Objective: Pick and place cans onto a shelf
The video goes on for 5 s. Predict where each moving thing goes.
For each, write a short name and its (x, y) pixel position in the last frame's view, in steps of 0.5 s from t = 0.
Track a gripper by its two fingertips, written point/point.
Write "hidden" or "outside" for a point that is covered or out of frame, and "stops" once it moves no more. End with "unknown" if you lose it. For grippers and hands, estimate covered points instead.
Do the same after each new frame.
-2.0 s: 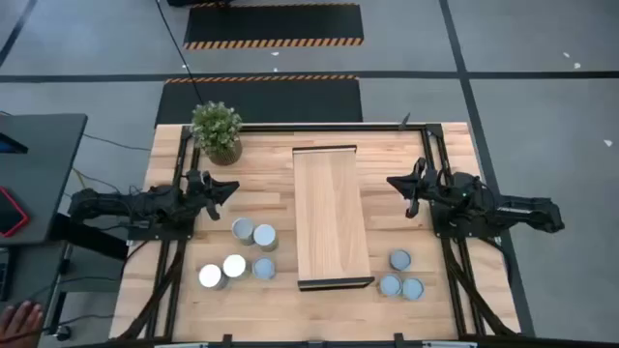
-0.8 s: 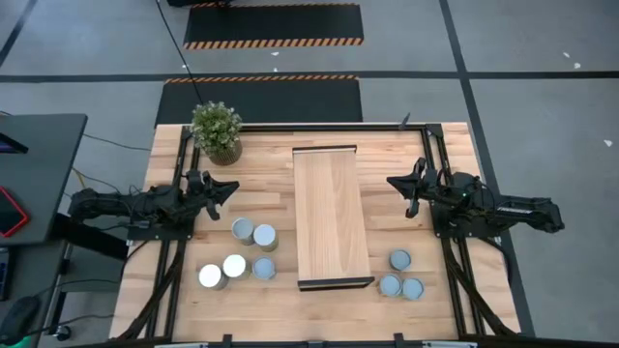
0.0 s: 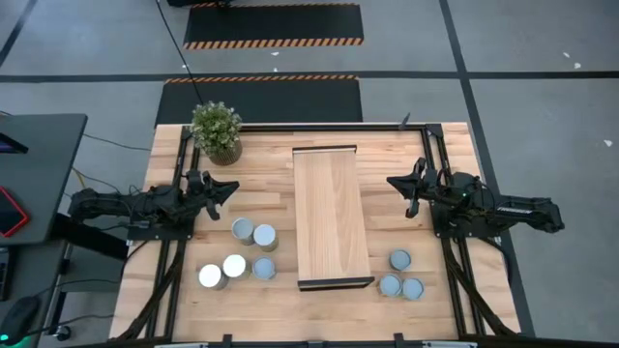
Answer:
robot's left gripper: (239, 183)/(239, 184) (232, 171)/(233, 172) (228, 165)/(227, 166) (217, 162)/(216, 163) (212, 159)/(211, 159) (216, 157)/(214, 158) (218, 157)/(215, 161) (216, 155)/(212, 159) (218, 159)/(213, 164) stops
robot's right gripper: (387, 178)/(387, 178) (387, 178)/(387, 178) (388, 173)/(388, 173) (425, 135)/(425, 135) (423, 136)/(423, 136) (419, 141)/(419, 141) (396, 189)/(396, 187) (408, 252)/(407, 244) (429, 273)/(430, 262) (420, 294)/(420, 281) (418, 305)/(419, 283)

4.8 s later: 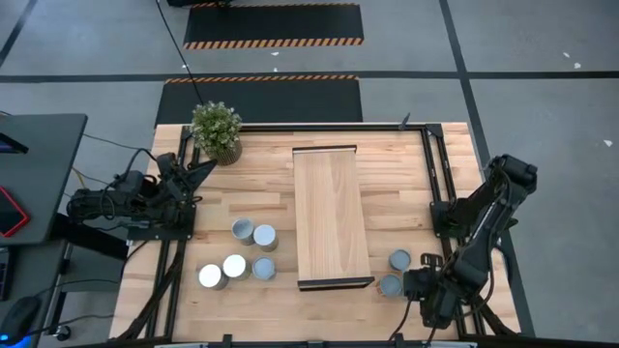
short can with green label: hidden hidden hidden hidden hidden (408, 280) (400, 238) (391, 196) (365, 179) (344, 163) (343, 159)
robot's left gripper: (218, 160)/(214, 165) (220, 162)/(216, 167) (220, 162)/(216, 167) (221, 163)/(216, 168) (221, 163)/(216, 168) (221, 163)/(216, 168) (223, 168)/(218, 173) (233, 179)/(231, 184) (234, 173)/(233, 177) stops
robot's right gripper: (422, 304)/(422, 290) (415, 303)/(417, 276) (411, 302)/(416, 276) (405, 299)/(413, 275) (404, 300)/(416, 278) (406, 298)/(416, 283) (410, 265)/(419, 250) (390, 207)/(395, 190) (364, 176)/(361, 159) (348, 178)/(344, 160) (350, 171)/(345, 147)

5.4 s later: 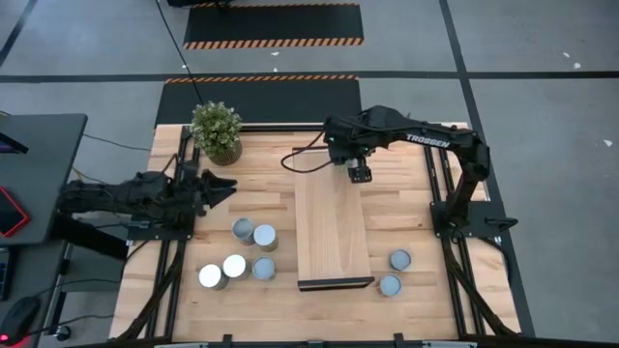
robot's left gripper: (238, 182)/(238, 189) (233, 210)/(234, 225) (232, 214)/(232, 232) (232, 213)/(234, 230) (233, 209)/(237, 225) (233, 208)/(237, 224) (233, 210)/(236, 226) stops
robot's right gripper: (353, 169)/(351, 144) (345, 179)/(349, 152) (346, 205)/(353, 178) (341, 172)/(343, 147) (340, 164)/(339, 140) (347, 165)/(344, 142) (346, 173)/(347, 148) (375, 221)/(378, 197) (391, 280)/(391, 255) (389, 295)/(389, 269) (391, 298)/(392, 272)

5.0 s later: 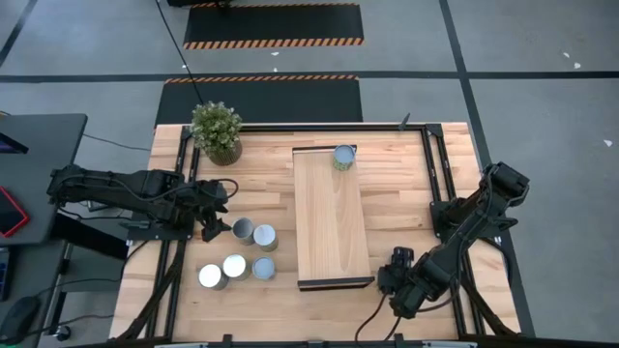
short can with pink label: hidden hidden hidden (395, 238) (380, 210) (341, 183) (316, 170) (317, 161) (317, 160) (317, 160) hidden
robot's left gripper: (228, 212)/(232, 228) (228, 212)/(232, 228) (228, 211)/(232, 228) (230, 209)/(234, 225) (236, 199)/(242, 215) (236, 199)/(242, 214) (236, 199)/(242, 214) (235, 199)/(242, 214) (235, 201)/(242, 216) (235, 205)/(241, 220) (225, 223)/(227, 239)
robot's right gripper: (391, 298)/(392, 272) (386, 298)/(388, 271) (389, 293)/(391, 270) (391, 263)/(395, 245) (380, 213)/(384, 194) (338, 195)/(338, 175) (312, 178)/(312, 159) (319, 167)/(320, 149) (316, 173)/(315, 153) (317, 166)/(317, 142) (314, 180)/(313, 154)

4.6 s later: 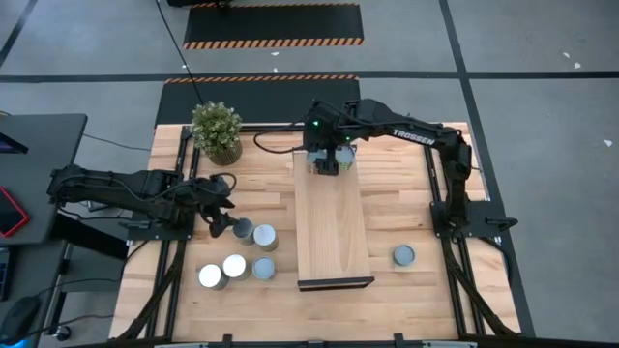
tall silver can: (245, 231) (245, 231) (250, 233) (255, 234) (258, 235) stops
tall can with tan label: (266, 238) (266, 238) (271, 239) (276, 240) (279, 241) stops
robot's left gripper: (236, 208)/(241, 223) (221, 222)/(222, 239) (239, 224)/(240, 242) (251, 227)/(253, 245) (251, 232)/(253, 249) (248, 235)/(248, 253) (255, 203)/(257, 223) (253, 181)/(262, 197) (255, 180)/(263, 199) (253, 168)/(263, 190) (254, 182)/(259, 205)
robot's right gripper: (315, 164)/(316, 140) (314, 183)/(313, 157) (318, 179)/(322, 153) (320, 184)/(324, 158) (320, 186)/(324, 160) (319, 183)/(324, 156) (296, 177)/(303, 150) (274, 157)/(284, 130) (270, 148)/(280, 121) stops

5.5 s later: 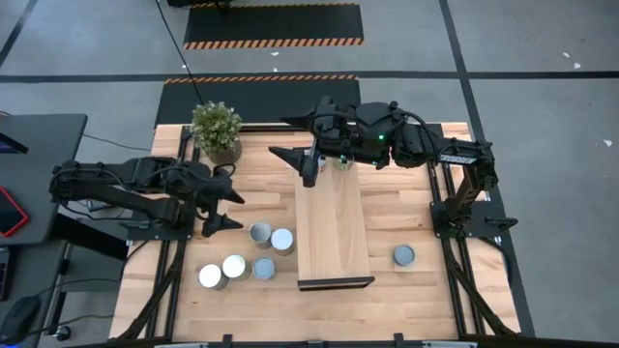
tall silver can: (261, 235) (261, 235) (261, 235) (261, 235) (261, 235) (267, 221) (275, 203) (301, 200) (323, 208) (328, 209) (330, 208)
robot's left gripper: (244, 203)/(243, 226) (238, 214)/(236, 239) (254, 217)/(252, 241) (260, 220)/(257, 245) (263, 225)/(262, 245) (259, 212)/(261, 230) (266, 191)/(270, 210) (299, 184)/(301, 205) (324, 196)/(325, 218) stops
robot's right gripper: (270, 146)/(280, 119) (272, 163)/(279, 134) (275, 169)/(281, 141) (275, 168)/(281, 141) (275, 169)/(282, 142) (283, 172)/(290, 145) (332, 175)/(343, 152) (353, 195)/(365, 172) (370, 206)/(384, 187) (366, 208)/(381, 188) (357, 211)/(372, 190)

